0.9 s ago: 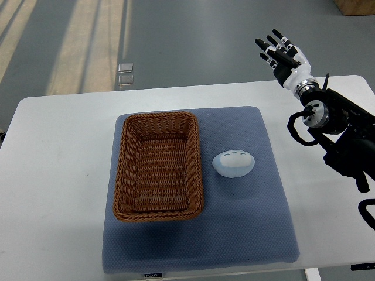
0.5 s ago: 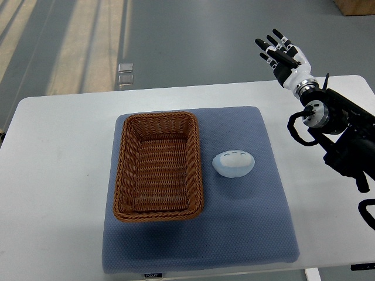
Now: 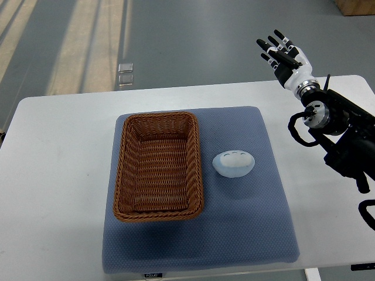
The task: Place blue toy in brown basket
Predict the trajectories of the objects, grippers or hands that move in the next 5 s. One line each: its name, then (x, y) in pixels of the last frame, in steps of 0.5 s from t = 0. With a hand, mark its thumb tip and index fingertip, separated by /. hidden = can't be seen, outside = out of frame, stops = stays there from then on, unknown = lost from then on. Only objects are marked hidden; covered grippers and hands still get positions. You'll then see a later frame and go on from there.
light blue plush toy: (233, 163) (233, 163) (233, 163) (233, 163) (233, 163) (233, 163) (233, 163) (233, 167) (234, 163) (222, 130) (174, 121)
black and white robot hand: (270, 52)/(258, 41) (271, 50)/(259, 39) (270, 59)/(259, 36) (270, 69)/(259, 33) (268, 91)/(249, 46) (260, 139)/(229, 106) (252, 169)/(218, 142) (243, 178)/(216, 159) (237, 169)/(219, 157) (222, 133)/(209, 122) (174, 123)/(160, 110)

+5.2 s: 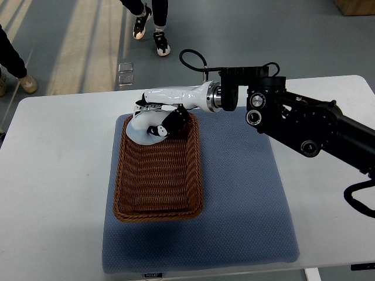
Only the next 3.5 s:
light blue plush toy: (147, 128) (148, 148) (149, 168) (144, 197) stops
black and white robot hand: (148, 130)/(134, 117) (150, 153)/(134, 135) (152, 176)/(135, 154) (154, 164)/(129, 125) (175, 72)/(174, 30) (255, 41)/(241, 30) (280, 58)/(268, 46) (268, 74)/(257, 66)

